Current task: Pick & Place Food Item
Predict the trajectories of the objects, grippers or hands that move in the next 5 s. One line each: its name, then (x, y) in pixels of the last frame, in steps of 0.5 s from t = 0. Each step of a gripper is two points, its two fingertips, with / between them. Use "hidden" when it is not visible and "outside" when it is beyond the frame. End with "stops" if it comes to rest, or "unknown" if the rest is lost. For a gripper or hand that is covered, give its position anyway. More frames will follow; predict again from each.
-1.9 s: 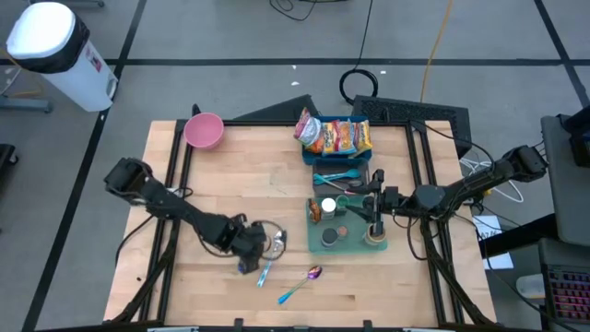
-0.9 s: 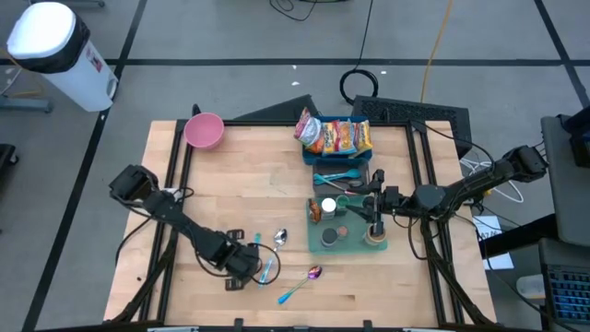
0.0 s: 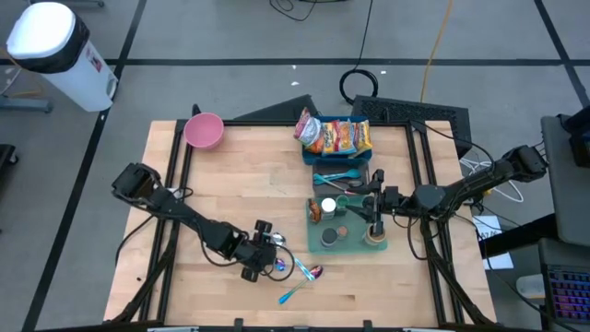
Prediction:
iridescent spoon with teal handle: (269, 250) (271, 250) (271, 245) (275, 230) (279, 212) (278, 210) (276, 211) (280, 207) (284, 203) stops
robot's left gripper: (274, 247)/(272, 257) (277, 249)/(272, 259) (267, 252)/(267, 252) (263, 244)/(263, 244) (291, 209)/(291, 210) (289, 205)/(289, 206) (288, 204)/(288, 205) (289, 203)/(289, 203) (294, 201)/(294, 201) (292, 195)/(292, 196) (295, 200)/(295, 200)
robot's right gripper: (346, 205)/(347, 190) (346, 205)/(347, 190) (346, 205)/(347, 191) (346, 205)/(347, 191) (321, 206)/(324, 194) (303, 209)/(305, 201) (302, 214)/(303, 206) (300, 209)/(302, 201) (300, 206)/(302, 198) stops

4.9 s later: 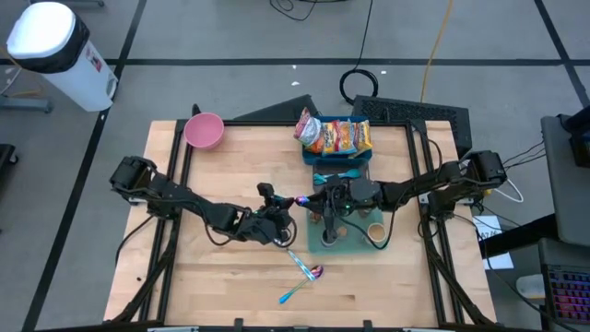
iridescent spoon with teal handle: (283, 199) (289, 198) (336, 184) stops
silver spoon with blue-white handle: (293, 257) (293, 257) (293, 257) (293, 257) (293, 257) (293, 257) (295, 258) (293, 239) (288, 206) (284, 199) (282, 196)
purple spoon with blue handle: (301, 284) (301, 284) (301, 284) (301, 284) (301, 284) (301, 284) (306, 280) (310, 277) stops
robot's left gripper: (294, 198)/(294, 198) (294, 203)/(295, 206) (292, 207)/(295, 222) (293, 202)/(297, 217) (295, 212)/(296, 228) (296, 249)/(289, 263) (288, 249)/(284, 259) (278, 240)/(278, 241) (281, 199)/(281, 200) (280, 195)/(280, 196) (278, 193)/(279, 195)
robot's right gripper: (301, 203)/(302, 199) (305, 203)/(305, 203) (344, 177)/(344, 177) (342, 180)/(342, 180) (340, 171)/(346, 162) (336, 190)/(337, 176) (336, 191)/(338, 178) (336, 190)/(337, 178) (321, 196)/(323, 186) (309, 202)/(310, 192) (308, 204)/(309, 194)

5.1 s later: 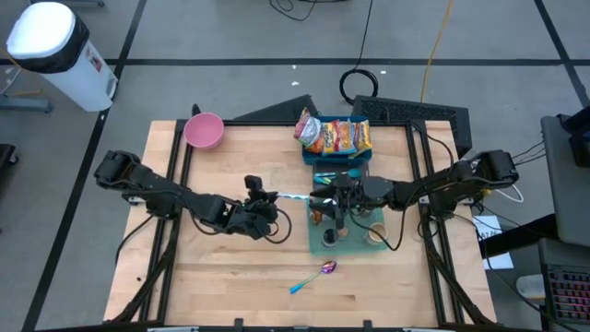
silver spoon with blue-white handle: (281, 195) (283, 194) (285, 194) (287, 194) (287, 194) (287, 195) (299, 189) (317, 179) (341, 172) (343, 181) (340, 185)
robot's left gripper: (278, 192)/(278, 194) (278, 191)/(278, 193) (279, 190)/(279, 191) (283, 191)/(283, 193) (283, 191)/(283, 193) (283, 191)/(283, 194) (283, 204)/(286, 222) (255, 224)/(254, 248) (245, 199)/(245, 221) (247, 192)/(248, 212) (247, 192)/(249, 212)
robot's right gripper: (308, 204)/(309, 194) (307, 199)/(309, 189) (305, 198)/(308, 188) (305, 196)/(308, 187) (306, 193)/(307, 189) (306, 193)/(307, 192) (311, 191)/(311, 190) (347, 177)/(347, 175) (367, 169)/(368, 167) (361, 174)/(362, 173) (349, 175)/(351, 173)

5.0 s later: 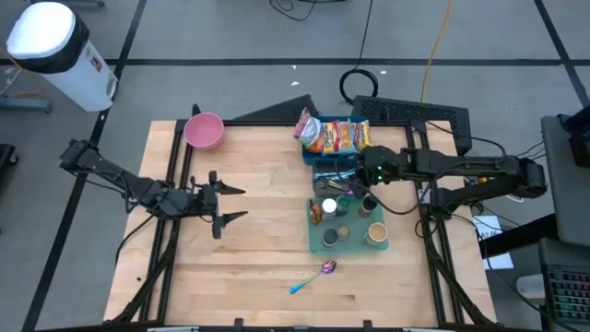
purple spoon with blue handle: (313, 277) (313, 277) (313, 277) (313, 277) (313, 277) (313, 277) (308, 276) (300, 274) (293, 272) stops
robot's left gripper: (247, 192)/(249, 212) (247, 192)/(249, 211) (246, 192)/(249, 211) (274, 236)/(270, 255) (303, 283)/(292, 300) (304, 279)/(303, 280) (299, 291)/(299, 291) (284, 283)/(284, 283) (261, 269)/(261, 270) (268, 257)/(267, 262) (297, 266)/(293, 277)
robot's right gripper: (349, 175)/(351, 173) (344, 174)/(347, 170) (334, 172)/(339, 161) (330, 212)/(328, 199) (331, 216)/(328, 202) (328, 207)/(327, 194) stops

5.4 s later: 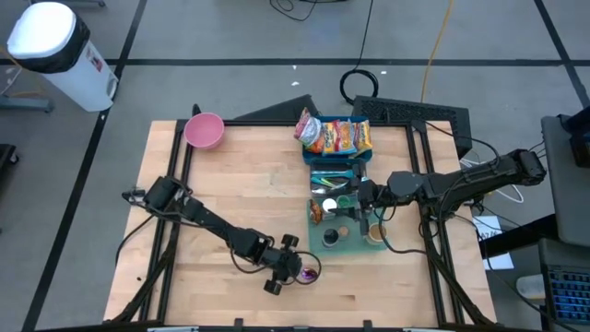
purple spoon with blue handle: (291, 272) (279, 255) (272, 224) (273, 207) (274, 202) (278, 200) (281, 204) (303, 189) (341, 180) (336, 182) (335, 183)
robot's left gripper: (291, 263)/(288, 271) (281, 263)/(281, 263) (276, 222)/(276, 223) (279, 201)/(279, 201) (279, 199)/(279, 199) (284, 198)/(284, 199) (287, 201)/(287, 201) (285, 224)/(284, 241) (255, 205)/(257, 222) (245, 197)/(247, 214) (243, 195)/(244, 212)
robot's right gripper: (328, 208)/(327, 195) (328, 208)/(327, 195) (324, 203)/(325, 191) (304, 204)/(307, 192) (294, 205)/(298, 193) (296, 201)/(297, 195) (297, 198)/(297, 198) (316, 185)/(316, 185) (363, 168)/(363, 168) (350, 174)/(350, 173) (350, 171)/(356, 164)

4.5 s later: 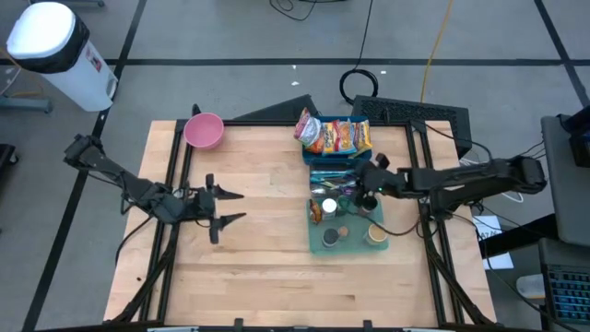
robot's left gripper: (245, 197)/(247, 214) (243, 195)/(244, 212) (222, 186)/(223, 203) stops
robot's right gripper: (350, 174)/(350, 173) (350, 171)/(356, 164) (365, 187)/(367, 177) (361, 194)/(361, 182) (368, 196)/(367, 183) stops

